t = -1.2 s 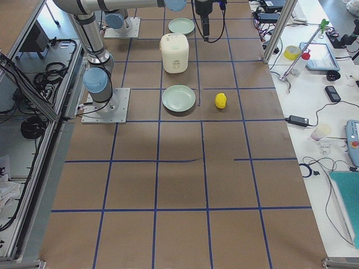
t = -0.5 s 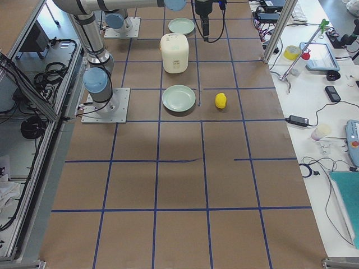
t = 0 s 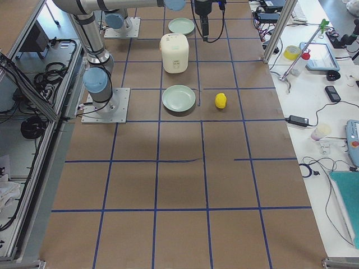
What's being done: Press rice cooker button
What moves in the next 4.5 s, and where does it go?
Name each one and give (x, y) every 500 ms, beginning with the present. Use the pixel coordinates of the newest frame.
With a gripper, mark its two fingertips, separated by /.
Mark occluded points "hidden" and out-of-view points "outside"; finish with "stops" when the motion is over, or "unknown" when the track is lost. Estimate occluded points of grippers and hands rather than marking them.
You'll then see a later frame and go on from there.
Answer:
cream rice cooker: (174, 53) (174, 53) (174, 53) (174, 53) (174, 53) (174, 52) (174, 50) (174, 45) (174, 42) (174, 42)
black gripper: (205, 41)/(205, 40) (196, 42)/(196, 41) (186, 43)/(186, 42) (179, 44)/(179, 43) (176, 47)/(176, 46) (176, 47)/(176, 46) (183, 44)/(183, 43) (195, 43)/(195, 42) (202, 42)/(202, 41) (203, 43)/(203, 41)

